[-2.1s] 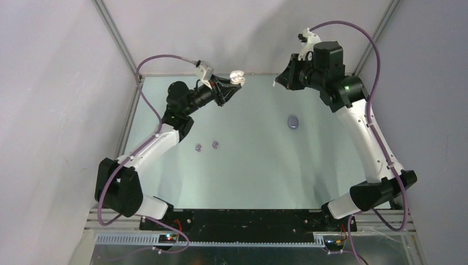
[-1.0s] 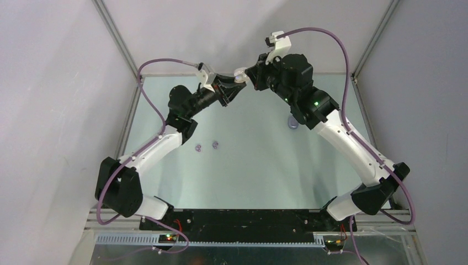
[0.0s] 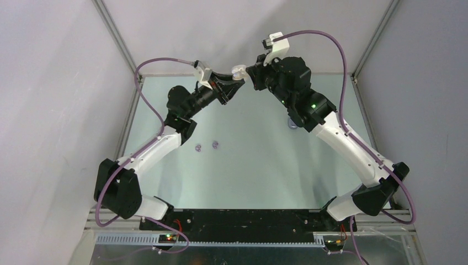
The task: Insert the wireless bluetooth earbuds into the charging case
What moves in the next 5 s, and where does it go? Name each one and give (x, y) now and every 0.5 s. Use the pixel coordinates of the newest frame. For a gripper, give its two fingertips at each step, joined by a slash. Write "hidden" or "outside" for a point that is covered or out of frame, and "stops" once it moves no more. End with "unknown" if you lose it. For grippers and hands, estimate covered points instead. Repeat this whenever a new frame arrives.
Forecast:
white charging case: (238, 72) (238, 73) (239, 73) (238, 74) (236, 76) (235, 75) (235, 75) (236, 81) (237, 89) (238, 94) (237, 96)
white earbud: (245, 72) (244, 73) (244, 73) (243, 74) (240, 75) (240, 75) hidden hidden (242, 94) stops
robot's left gripper: (241, 77)/(244, 80) (241, 79)/(244, 81) (241, 79)/(244, 82) (241, 79)/(244, 82) (239, 81)/(242, 84) (238, 81)/(241, 83) (238, 80)/(241, 83) (238, 82)/(241, 85) (237, 93)/(238, 97) (238, 99)/(238, 103) (237, 100)/(238, 104)
robot's right gripper: (249, 68)/(249, 68) (248, 71)/(248, 71) (248, 71)/(249, 71) (247, 72)/(248, 72) (244, 73)/(245, 73) (243, 73)/(244, 73) (237, 75)/(245, 71) (241, 72)/(253, 67) (265, 89)/(269, 77) (253, 101)/(252, 94) (250, 101)/(249, 94)

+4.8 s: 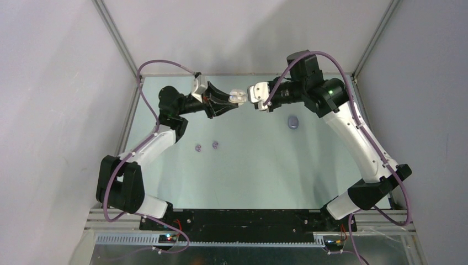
robot's left gripper: (237, 100)/(238, 104) (237, 100)/(238, 104) (238, 101)/(238, 105) (238, 101)/(238, 105) (237, 98)/(238, 102) (236, 94)/(237, 98) (238, 94)/(239, 98) (238, 99)/(239, 102) (238, 104)/(239, 108) (237, 100)/(239, 103) (240, 110)/(242, 110)
robot's right gripper: (250, 101)/(249, 94) (249, 101)/(248, 94) (247, 103)/(246, 97) (244, 101)/(244, 98) (242, 97)/(242, 94) (240, 92)/(241, 90) (239, 96)/(243, 88) (249, 104)/(253, 86) (238, 110)/(239, 94) (241, 119)/(242, 101) (274, 124)/(284, 115)

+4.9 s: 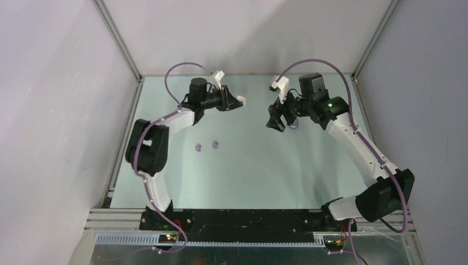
white charging case: (241, 100) (233, 119) stops
purple charging case: (293, 122) (293, 122) (293, 122) (293, 122) (292, 122) (290, 122) hidden hidden (286, 119) (270, 105) (247, 88)
robot's left gripper: (240, 104)/(242, 104) (234, 123)/(237, 121) (219, 117)/(230, 113) (206, 105)/(218, 104) (216, 110)/(224, 111) (214, 112)/(222, 114) (214, 111)/(222, 113) (215, 110)/(223, 112) (215, 109)/(223, 111) (219, 101)/(227, 103) (238, 90)/(245, 98)
robot's right gripper: (267, 124)/(276, 112) (293, 125)/(303, 124) (289, 108)/(299, 103) (295, 117)/(294, 106) (303, 122)/(299, 112) (291, 125)/(286, 116) (287, 124)/(285, 114) (287, 124)/(289, 112) (288, 125)/(290, 117) (274, 115)/(276, 105) (247, 93)/(250, 81)

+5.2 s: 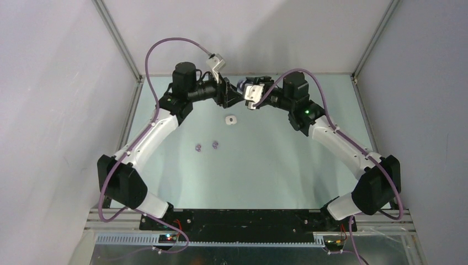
purple charging case: (242, 87) (243, 86) (243, 87) (244, 89) (239, 100) stops
robot's left gripper: (238, 89)/(245, 97) (240, 85)/(246, 94) (241, 86)/(244, 91) (243, 89)/(245, 91) (237, 101)/(238, 105) (237, 101)/(237, 105) (237, 100)/(238, 104) (238, 101)/(239, 107) (238, 100)/(240, 109) (239, 98)/(242, 107) (241, 101)/(242, 106)
robot's right gripper: (243, 92)/(246, 79) (243, 93)/(245, 81) (241, 94)/(243, 81) (245, 97)/(248, 81) (251, 107)/(251, 92) (244, 110)/(244, 99) (238, 105)/(238, 98) (240, 107)/(240, 100) (242, 106)/(242, 100) stops

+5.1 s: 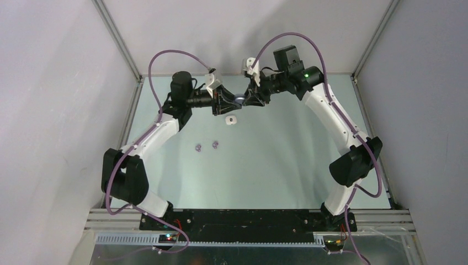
purple charging case: (240, 100) (241, 98) (243, 90) (241, 88) (223, 84) (190, 81) (184, 85) stops
robot's left gripper: (241, 102)/(242, 106) (243, 101)/(243, 105) (242, 94)/(243, 99) (242, 94)/(242, 98) (223, 89)/(224, 92) (190, 87)/(194, 89) (185, 92)/(189, 93) stops
robot's right gripper: (243, 103)/(243, 98) (243, 103)/(245, 94) (245, 87)/(248, 79) (247, 80)/(251, 71) (256, 89)/(257, 85) (234, 118)/(233, 116) (225, 133)/(225, 130) (213, 142)/(214, 138) (214, 141)/(215, 138) (214, 144)/(216, 141) (217, 147)/(219, 145)

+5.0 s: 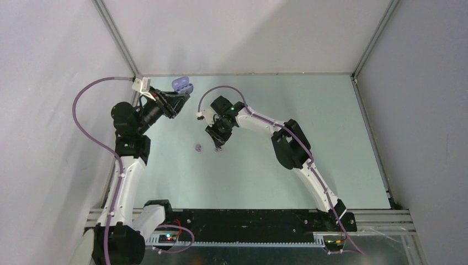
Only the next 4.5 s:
purple charging case: (182, 86) (184, 89) (184, 87) (196, 92) (215, 98) (224, 91) stops
purple earbud: (218, 149) (222, 152) (225, 155) hidden hidden hidden hidden hidden hidden (229, 92)
robot's left gripper: (185, 93)/(188, 94) (186, 96)/(189, 97) (186, 94)/(189, 95) (191, 97)/(194, 98) (217, 105)/(220, 107) (226, 99)/(228, 102) stops
robot's right gripper: (217, 147)/(219, 144) (221, 152)/(223, 149) (225, 153)/(225, 153) (234, 130)/(234, 130) (239, 85)/(239, 85) (237, 81)/(237, 81) (232, 83)/(232, 83) (232, 84)/(232, 84) (229, 88)/(229, 88) (238, 98)/(240, 89)

